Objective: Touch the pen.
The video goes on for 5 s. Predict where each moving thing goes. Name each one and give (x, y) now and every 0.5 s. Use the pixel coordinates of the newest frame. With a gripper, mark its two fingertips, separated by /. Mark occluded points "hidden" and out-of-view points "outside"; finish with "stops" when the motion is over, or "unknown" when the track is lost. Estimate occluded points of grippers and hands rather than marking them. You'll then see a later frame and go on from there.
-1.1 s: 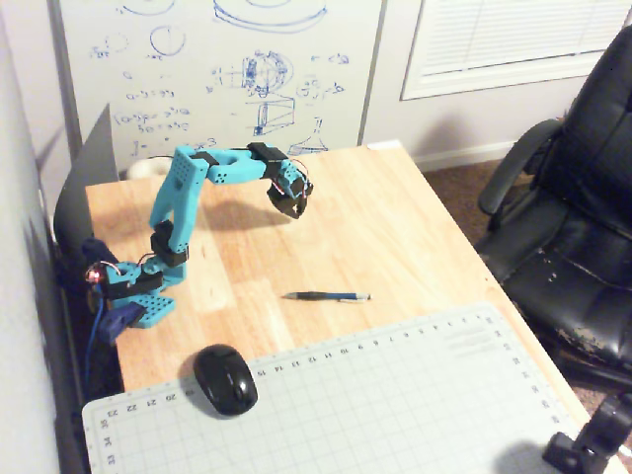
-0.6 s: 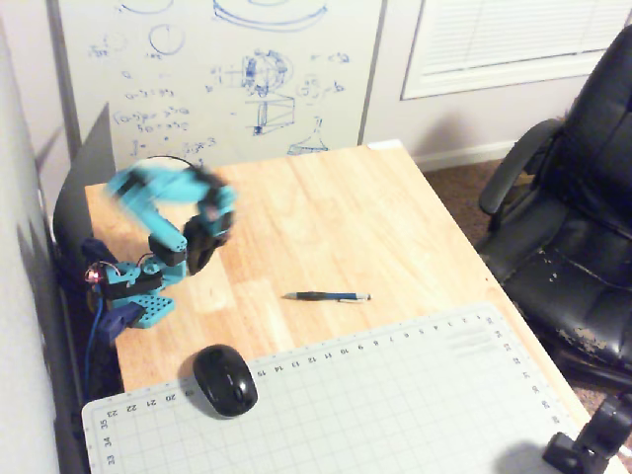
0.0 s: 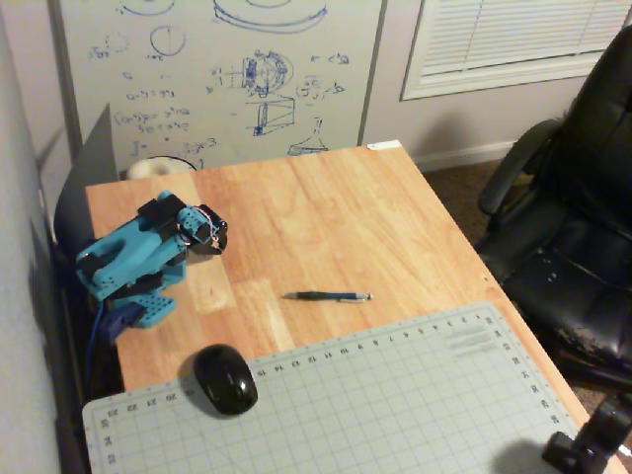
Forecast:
gripper: (219, 254)/(223, 252) (224, 249)/(228, 246) (252, 246)/(256, 243) (302, 263)/(306, 261) (332, 289)/(336, 288) (332, 288)/(336, 286) (331, 293)/(336, 291) (326, 293)/(331, 291) (319, 287)/(324, 286) (317, 289)/(322, 287) (316, 292)/(321, 290)

